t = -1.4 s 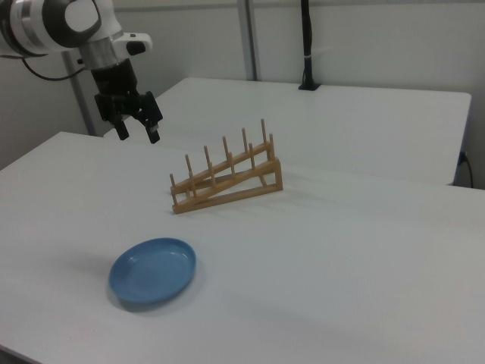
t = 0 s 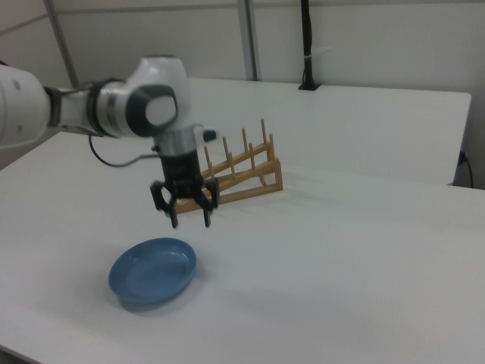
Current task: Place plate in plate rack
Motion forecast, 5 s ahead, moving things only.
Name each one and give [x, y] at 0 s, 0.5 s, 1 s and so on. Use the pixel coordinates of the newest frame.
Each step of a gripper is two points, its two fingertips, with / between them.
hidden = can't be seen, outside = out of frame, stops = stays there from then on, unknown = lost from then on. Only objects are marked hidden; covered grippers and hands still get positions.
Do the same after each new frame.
blue plate: [152, 271] [152, 269] [153, 264] [156, 205] [162, 152] [190, 134] [217, 115] [223, 118] [222, 128] [220, 139] [220, 143]
gripper: [208, 225]/[177, 226] [201, 261]/[186, 261] [197, 263]/[193, 263] [198, 214]/[196, 214] [193, 140]/[191, 140] [214, 111]/[213, 111] [228, 112]/[227, 112] [232, 115]/[231, 115] [231, 119]/[230, 119] [227, 129]/[223, 131] [213, 119]/[194, 120]

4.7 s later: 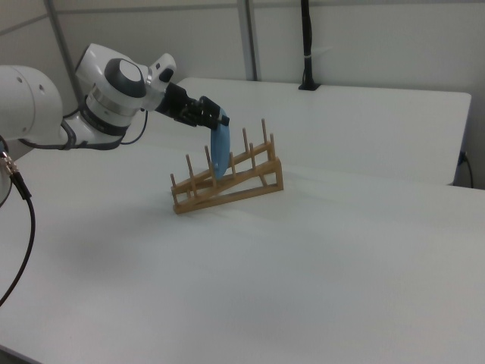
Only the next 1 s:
gripper: [227, 123]/[218, 127] [203, 123]/[183, 123] [169, 140]/[144, 136]

